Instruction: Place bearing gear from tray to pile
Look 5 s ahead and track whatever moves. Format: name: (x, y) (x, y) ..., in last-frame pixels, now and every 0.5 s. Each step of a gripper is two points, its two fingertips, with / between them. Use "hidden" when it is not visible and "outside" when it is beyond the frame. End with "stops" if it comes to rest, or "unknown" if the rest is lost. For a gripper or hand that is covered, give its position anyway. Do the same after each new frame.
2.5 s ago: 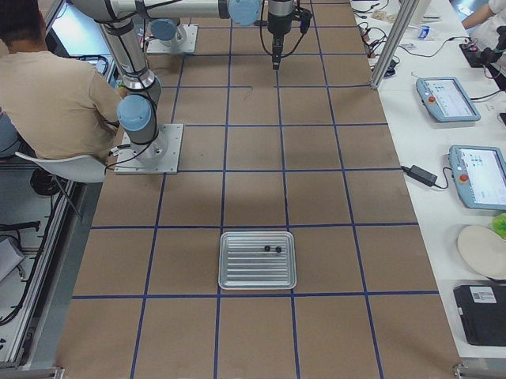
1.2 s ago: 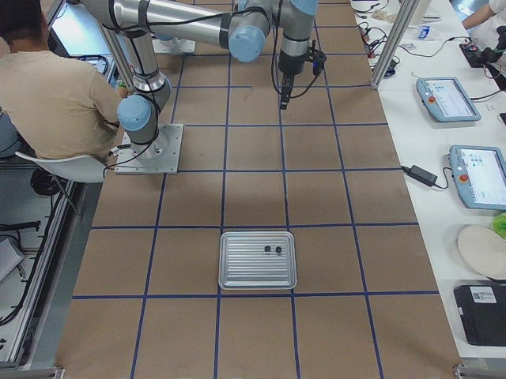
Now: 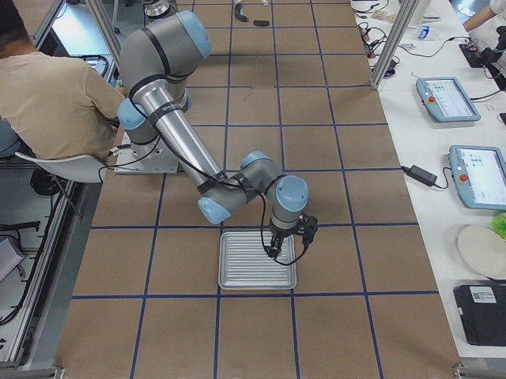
small black bearing gear: (267, 249) hidden hidden hidden hidden (270, 238) (288, 185) (290, 131) (280, 95) (270, 79) (270, 82)
robot's right gripper: (279, 233)/(272, 256) (274, 237)/(267, 258) (272, 239)/(266, 258) (270, 241)/(266, 255) (268, 245)/(266, 251) (269, 239)/(267, 244) (291, 191)/(289, 196) (297, 127)/(295, 130) (283, 88)/(280, 90) (272, 77)/(269, 79) (277, 75)/(268, 82)

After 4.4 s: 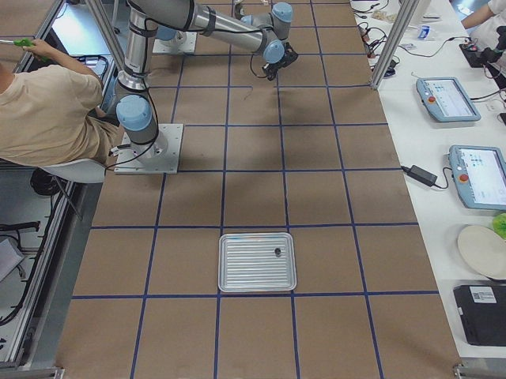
small black bearing gear: (270, 78) (270, 81) (271, 85) hidden hidden (271, 85) (271, 85) (271, 85) (271, 85) (272, 82) (279, 64)
robot's left gripper: outside outside outside outside/(267, 8) (274, 29)/(274, 40) (277, 53)/(276, 64) (279, 68)/(276, 80) (277, 75)/(274, 85) (275, 77)/(273, 85) (274, 79)/(273, 84) (275, 76)/(274, 79)
robot's right gripper: (273, 77)/(270, 79) (276, 76)/(268, 81) (291, 82)/(279, 92) (303, 110)/(296, 124) (301, 152)/(299, 171) (283, 199)/(282, 221) (274, 232)/(276, 256) (275, 241)/(278, 263) (275, 242)/(277, 262) (275, 243)/(276, 261) (275, 246)/(276, 257)

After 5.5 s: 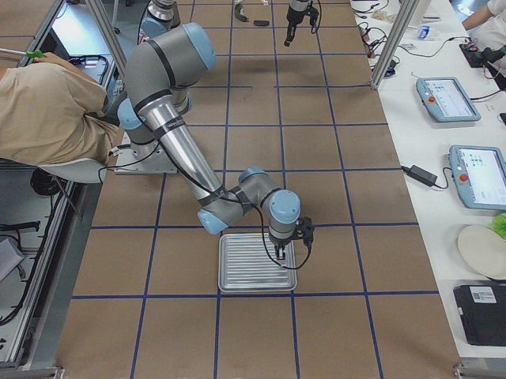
small black bearing gear: (287, 44) (286, 19) hidden hidden hidden hidden hidden hidden hidden hidden hidden
small black bearing gear: (280, 256) (294, 210) (296, 160) (290, 109) (280, 84) (273, 77) (275, 80) stops
robot's left gripper: (287, 38)/(287, 42) (287, 10)/(288, 13) outside/(278, 0) outside/(267, 1) (262, 7)/(262, 9) (260, 9)/(260, 12) (260, 6)/(261, 12) outside/(276, 7) (287, 11)/(288, 22) (285, 37)/(284, 48) (282, 58)/(280, 69)
robot's right gripper: (279, 246)/(279, 252) (293, 206)/(293, 211) (299, 146)/(299, 151) (292, 100)/(291, 103) (279, 77)/(277, 80) (274, 75)/(272, 78) (285, 68)/(279, 78) (291, 63)/(287, 77) (282, 55)/(279, 70) (276, 50)/(274, 65) (276, 52)/(275, 67)

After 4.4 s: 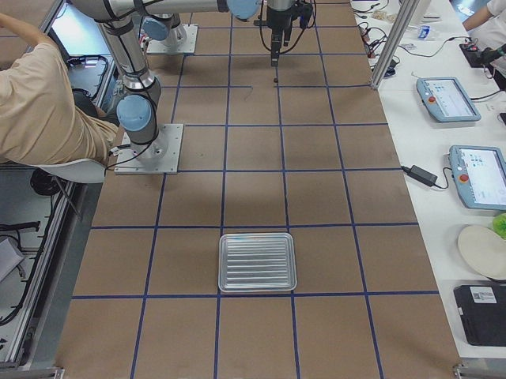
robot's left gripper: (286, 33)/(285, 44) (282, 55)/(280, 67) (280, 67)/(278, 78) (278, 71)/(276, 81) (278, 75)/(277, 78) (283, 59)/(283, 62) (288, 23)/(288, 25) (280, 1)/(280, 4) outside/(268, 0) (263, 3)/(264, 5) (261, 6)/(261, 8)

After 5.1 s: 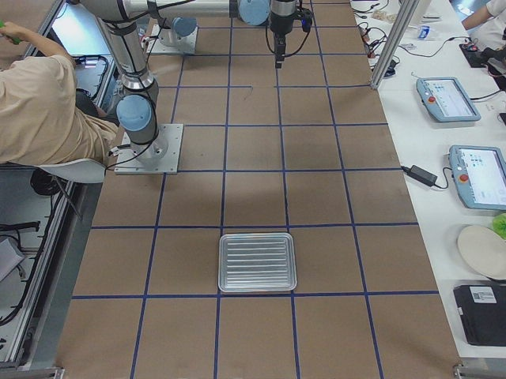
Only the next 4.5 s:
robot's left gripper: (260, 6)/(260, 8) (259, 7)/(259, 9) (258, 6)/(258, 10) outside/(264, 1) outside outside outside outside stops

